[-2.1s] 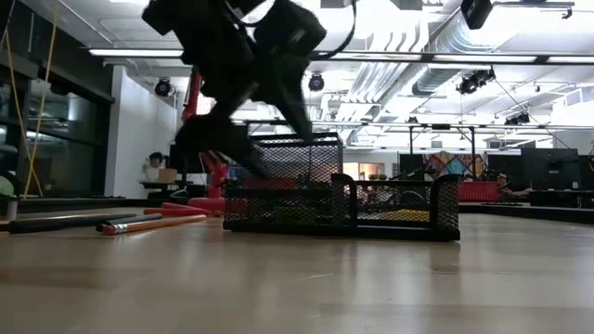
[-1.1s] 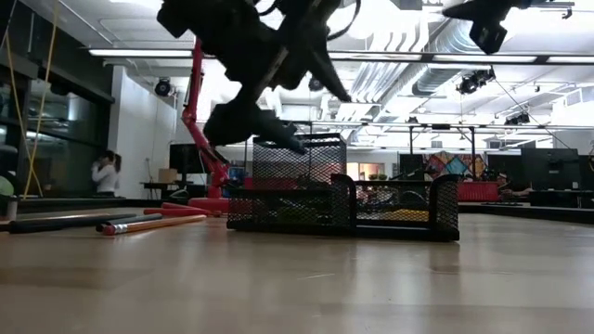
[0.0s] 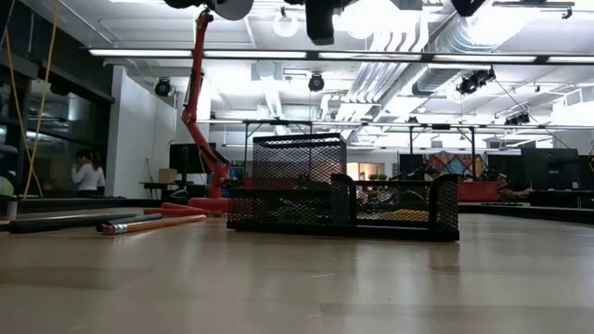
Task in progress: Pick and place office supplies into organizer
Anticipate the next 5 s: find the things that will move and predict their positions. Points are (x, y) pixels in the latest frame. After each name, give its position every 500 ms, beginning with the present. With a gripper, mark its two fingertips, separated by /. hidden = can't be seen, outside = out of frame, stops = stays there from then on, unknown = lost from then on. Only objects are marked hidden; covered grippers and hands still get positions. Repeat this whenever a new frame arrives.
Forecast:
black mesh desk organizer: (340, 192) (340, 192) (340, 192) (340, 192) (340, 192) (340, 192) (340, 192) (340, 192) (337, 192) (325, 192) (316, 192)
robot's left gripper: outside outside outside outside outside outside outside (301, 45)/outside (208, 85)/(224, 29) (197, 81)/(211, 23) (197, 72)/(208, 10)
robot's right gripper: outside outside outside outside outside outside outside outside (341, 50)/(341, 50) (262, 124)/(262, 124) (272, 158)/(272, 158)

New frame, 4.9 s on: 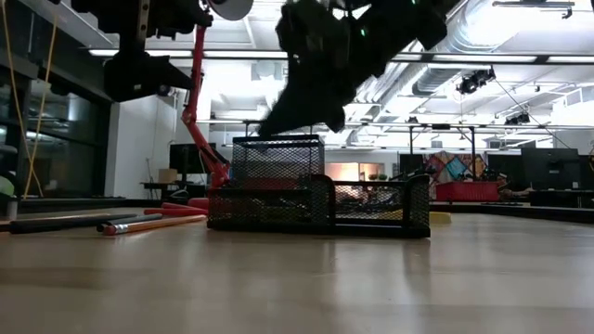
robot's left gripper: (196, 74)/(208, 13) (200, 66)/(209, 3) (200, 66)/(207, 2) (209, 55)/outside (182, 65)/(155, 2) (148, 93)/(114, 39) (44, 126)/outside outside (2, 5)/outside outside outside
robot's right gripper: (265, 141)/(265, 141) (277, 170)/(278, 170) (265, 157)/(272, 162) (259, 52)/(263, 72) (277, 12)/(278, 37) (305, 53)/(307, 76) (297, 50)/(301, 73) (267, 14)/(269, 37) (266, 18)/(270, 41) (267, 13)/(270, 36) (265, 18)/(270, 40)

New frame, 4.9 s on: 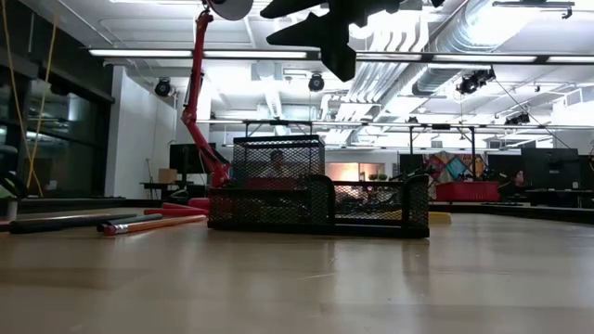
small copper binder clip: hidden hidden hidden hidden hidden hidden hidden hidden hidden (23, 118) (104, 160)
robot's left gripper: outside outside outside outside outside outside outside outside outside (93, 92)/(89, 84) (246, 105)/(251, 100)
robot's right gripper: (265, 18)/(270, 40) (270, 21)/(273, 43) (278, 20)/(280, 42) (278, 25)/(280, 45) (279, 33)/(281, 52) (279, 34)/(282, 53) (279, 34)/(281, 53) (278, 38)/(282, 56) (280, 45)/(284, 62) outside outside

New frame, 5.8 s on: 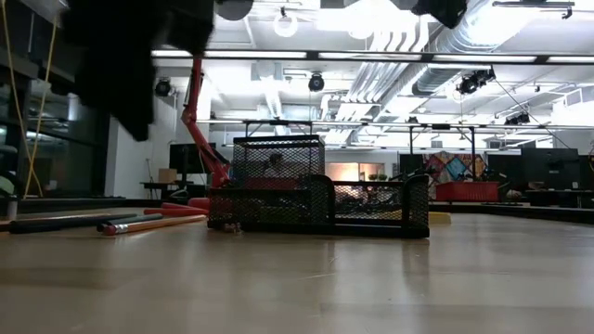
small copper binder clip: (232, 227) (232, 227) (232, 227) (232, 227) (231, 227) (228, 228) (226, 229) (253, 175) (277, 159) (279, 167) (272, 174)
robot's left gripper: (144, 126)/(147, 110) (161, 201)/(181, 188) (211, 220)/(243, 211) (235, 219)/(264, 213) (232, 229)/(253, 224) (208, 238)/(216, 237) (224, 221)/(224, 221) (251, 152)/(251, 152) (282, 141)/(282, 141) (280, 153)/(280, 153) (270, 160)/(270, 160)
robot's right gripper: (419, 1)/(415, 16) (403, 22)/(399, 35) (413, 27)/(408, 40) (417, 28)/(411, 40) (419, 26)/(412, 39) (418, 25)/(411, 38) (415, 29)/(408, 40) (415, 29)/(408, 40) (418, 26)/(410, 38) stops

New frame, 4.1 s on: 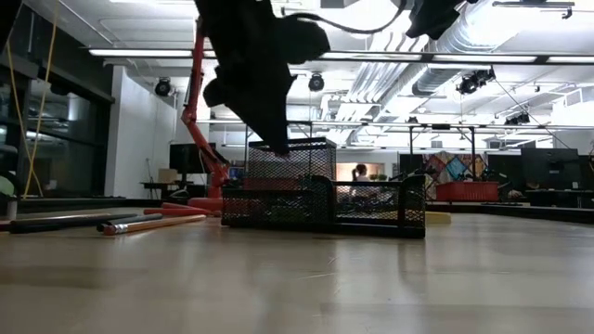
small copper binder clip: (283, 158) (278, 169) (270, 175) hidden hidden hidden hidden hidden hidden hidden hidden
robot's left gripper: (284, 143)/(284, 143) (276, 153)/(276, 153) (271, 159)/(271, 159) (268, 158)/(280, 158) (307, 138)/(320, 126) (364, 21)/outside (213, 1)/(214, 0) (85, 49)/(92, 39) (8, 92)/(17, 88) (54, 120)/(60, 117) (45, 146)/(54, 144)
robot's right gripper: (419, 24)/(411, 37) (420, 24)/(412, 37) (419, 25)/(411, 37) (417, 23)/(409, 36) (421, 1)/(412, 18) outside outside outside outside outside/(410, 21) outside

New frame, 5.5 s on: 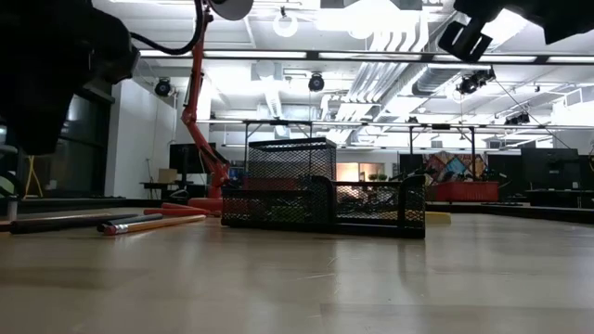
robot's left gripper: (31, 144)/(42, 142) (7, 175)/(24, 174) (91, 137)/(104, 133) (38, 146)/(44, 150) (73, 173)/(75, 174) (148, 153)/(148, 153) (156, 159)/(156, 159) (175, 160)/(175, 160) (170, 193)/(170, 193) (186, 185)/(186, 185) (151, 192)/(151, 192)
robot's right gripper: outside outside outside outside outside/(417, 6) (428, 3)/(422, 28) outside/(454, 0) outside outside outside outside

